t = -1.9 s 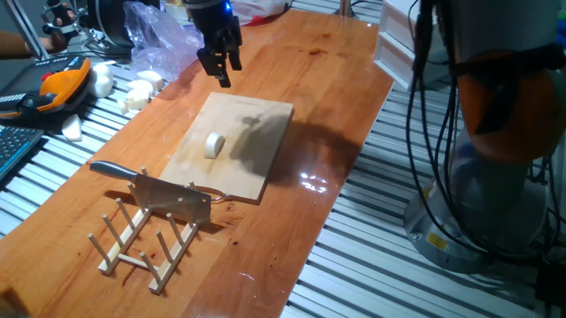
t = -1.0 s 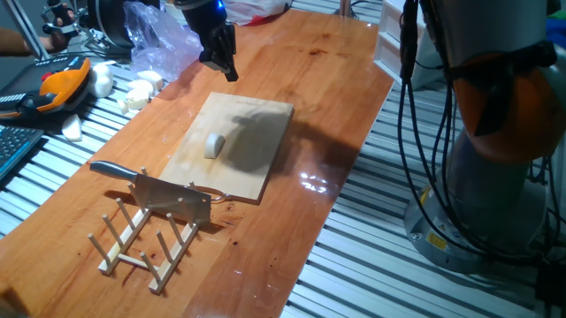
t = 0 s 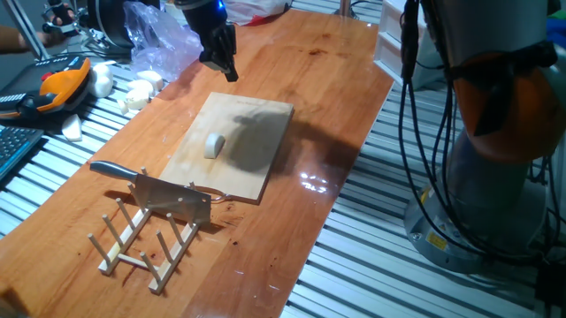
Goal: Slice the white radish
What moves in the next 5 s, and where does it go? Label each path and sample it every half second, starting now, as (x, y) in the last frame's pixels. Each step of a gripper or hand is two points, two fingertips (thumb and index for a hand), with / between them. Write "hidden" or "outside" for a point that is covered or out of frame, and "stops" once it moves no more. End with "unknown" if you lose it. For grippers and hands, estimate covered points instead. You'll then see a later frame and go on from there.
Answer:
human hand: (58, 19)/(70, 13) (58, 4)/(65, 3) outside outside outside (9, 16)/(14, 19) (10, 20)/(18, 18) (12, 23)/(22, 19) stops
gripper: (232, 80)/(232, 80) (231, 80)/(231, 80) (231, 80)/(231, 80) (227, 81)/(227, 81) (199, 86)/(199, 86) (179, 115)/(179, 115) (168, 146)/(171, 143) (153, 175)/(162, 168) (145, 187)/(155, 179) (144, 183)/(155, 175) (142, 183)/(158, 170)

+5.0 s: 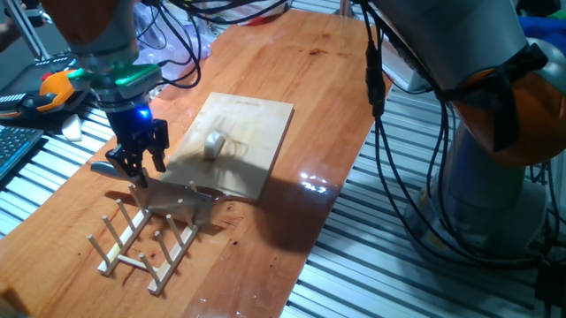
steel cleaver: (160, 193) (160, 193) (160, 193) (160, 193) (160, 193) (154, 190) (149, 172) (150, 144) (154, 116) (163, 113) (179, 112)
human hand: (13, 23)/(22, 19) (15, 27)/(25, 24) (17, 33)/(27, 29) (17, 33)/(27, 29) (17, 31)/(27, 27) (13, 27)/(22, 23) (8, 18)/(16, 19) (4, 12)/(11, 15) (3, 8)/(9, 11) (6, 7)/(13, 10) (15, 5)/(24, 6)
gripper: (142, 183)/(159, 170) (147, 194)/(163, 181) (155, 199)/(164, 191) (156, 200)/(165, 192) (159, 197)/(160, 196) (154, 192)/(155, 192) (149, 176)/(150, 176) (149, 142)/(150, 141) (153, 117)/(153, 116) (164, 114)/(164, 113) (185, 113)/(186, 112)

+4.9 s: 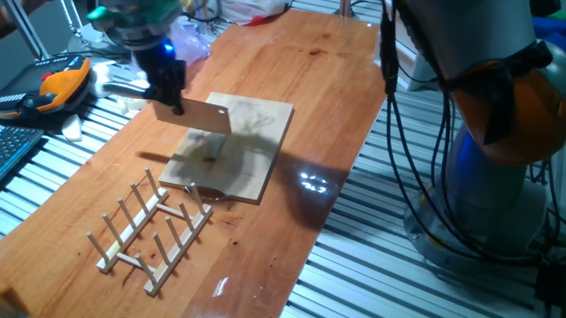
steel cleaver: (177, 110) (187, 117) (198, 123) (204, 128) (210, 133) (210, 135) (209, 139) (209, 145) (210, 143) (209, 138) (208, 134)
human hand: (12, 5)/(21, 6) (25, 4)/(35, 5) (38, 3)/(49, 4) (43, 5)/(54, 5) (47, 8)/(58, 7) (47, 9)/(59, 8) (48, 11)/(59, 9) (48, 14)/(60, 12) (47, 11)/(59, 10) (46, 9)/(57, 7) (45, 7)/(56, 6)
gripper: (180, 112)/(181, 112) (197, 121)/(198, 120) (199, 127)/(199, 127) (202, 136)/(202, 135) (209, 136)/(209, 135) (210, 137)/(210, 136) (209, 141)/(209, 140) (208, 148)/(208, 147) (208, 147)/(209, 146) (207, 138)/(207, 137) (205, 135)/(206, 134)

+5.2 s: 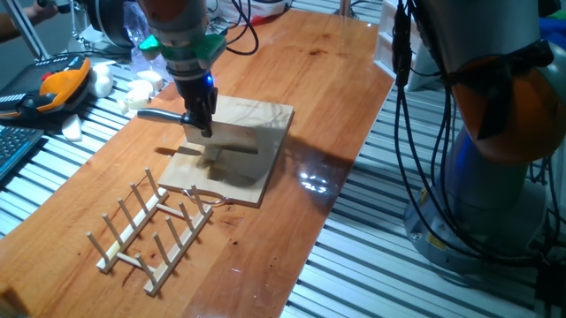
gripper: (206, 135)/(206, 135) (206, 135)/(207, 135) (207, 137)/(207, 136) (208, 141)/(209, 141) (208, 146)/(208, 146) (207, 140)/(207, 139) (207, 134)/(208, 133) (208, 133)/(208, 133) (209, 131)/(209, 130) (209, 134)/(209, 133) (209, 141)/(210, 140)

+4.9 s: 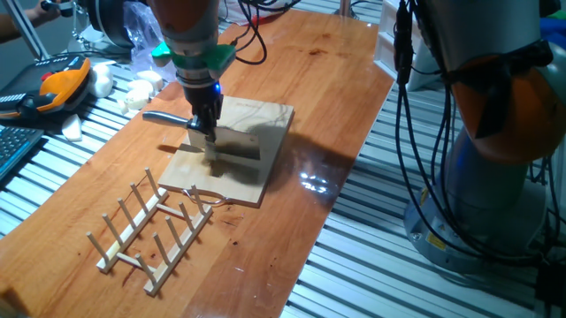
gripper: (209, 140)/(210, 139) (209, 144)/(209, 144) (207, 138)/(208, 137) (207, 132)/(208, 131) (208, 128)/(208, 128) (208, 131)/(208, 131) (208, 136)/(209, 135) (209, 141)/(209, 141) (209, 144)/(209, 143) (208, 133)/(209, 132) (209, 129)/(209, 128)

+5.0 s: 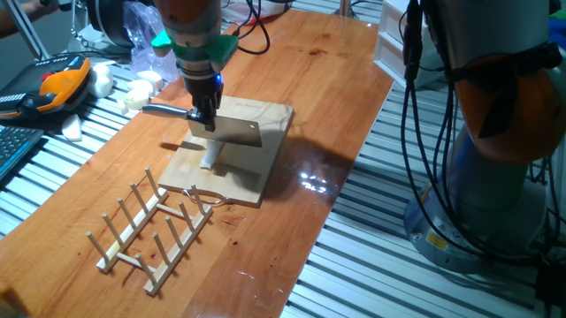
steel cleaver: (211, 126) (212, 126) (212, 126) (212, 126) (212, 126) (213, 131) (211, 137) (210, 140) (210, 134) (210, 129) (210, 126)
gripper: (209, 129)/(209, 128) (209, 129)/(209, 128) (209, 129)/(209, 129) (209, 129)/(209, 129) (209, 129)/(210, 129) (210, 134)/(210, 133) (209, 139)/(209, 139) (208, 142)/(209, 142) (207, 137)/(208, 136) (208, 126)/(209, 125) (207, 129)/(208, 129)

